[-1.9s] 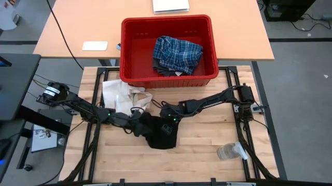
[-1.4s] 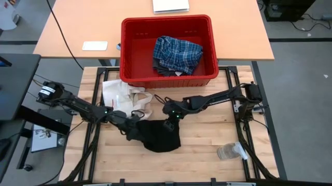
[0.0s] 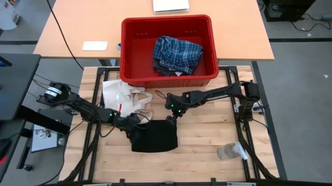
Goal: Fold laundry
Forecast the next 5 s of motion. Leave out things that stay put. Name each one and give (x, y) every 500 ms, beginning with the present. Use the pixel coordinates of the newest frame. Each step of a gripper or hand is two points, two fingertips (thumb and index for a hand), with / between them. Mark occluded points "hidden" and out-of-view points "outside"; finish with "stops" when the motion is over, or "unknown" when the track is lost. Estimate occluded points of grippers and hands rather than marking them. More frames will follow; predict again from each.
black folded cloth: (154, 136) (154, 136) (147, 145) stops
robot's right gripper: (167, 123)/(172, 115) (164, 130)/(169, 122) (155, 140)/(159, 135) (155, 130)/(160, 124) (159, 137)/(164, 132) (157, 141)/(162, 137) (155, 137)/(160, 135) (160, 138)/(167, 133) (155, 143)/(163, 136) (154, 141)/(161, 136) (155, 144)/(161, 138)

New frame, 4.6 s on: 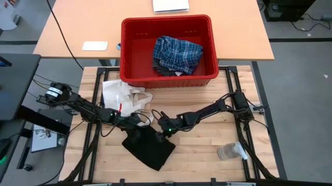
black folded cloth: (148, 147) (149, 147) (150, 146) (158, 144) (161, 138) (167, 103) (173, 68) (178, 48) (184, 54) stops
hand on the right: outside outside outside outside outside outside outside (209, 173)/(224, 166) (210, 176)/(227, 171) (204, 177)/(221, 175) (184, 172)/(198, 168)
robot's left gripper: (141, 132)/(143, 136) (143, 129)/(146, 133) (143, 132)/(145, 136) (145, 118)/(145, 122) (144, 104)/(145, 107) (142, 93)/(141, 97) (139, 87)/(139, 90) (139, 82)/(139, 85) stops
robot's right gripper: (154, 141)/(161, 135) (156, 143)/(161, 138) (158, 143)/(159, 142) (161, 141)/(161, 140) (164, 139)/(164, 137) (168, 97)/(168, 96) (182, 53)/(182, 52) (180, 38)/(180, 37) (187, 55)/(192, 58) (190, 42)/(199, 41) (170, 39)/(178, 36)

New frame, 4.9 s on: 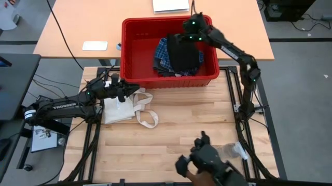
hand on the right: (186, 173)/(200, 169) (176, 169)/(190, 165) outside outside outside outside outside outside outside outside outside
robot's left gripper: (140, 85)/(140, 87) (139, 84)/(140, 86) (139, 84)/(140, 87) (129, 82)/(131, 86) (115, 85)/(117, 89) (115, 90)/(117, 93) (119, 83)/(119, 84) (127, 92)/(127, 94) (129, 95)/(130, 99) stops
robot's right gripper: (172, 37)/(180, 34) (165, 57)/(172, 55) (167, 32)/(175, 29) (185, 34)/(193, 28) (198, 65)/(205, 62) (199, 83)/(202, 82) (199, 86)/(202, 86) (200, 91)/(201, 92) (201, 93)/(201, 94) (201, 91)/(202, 92) (200, 93)/(205, 87)

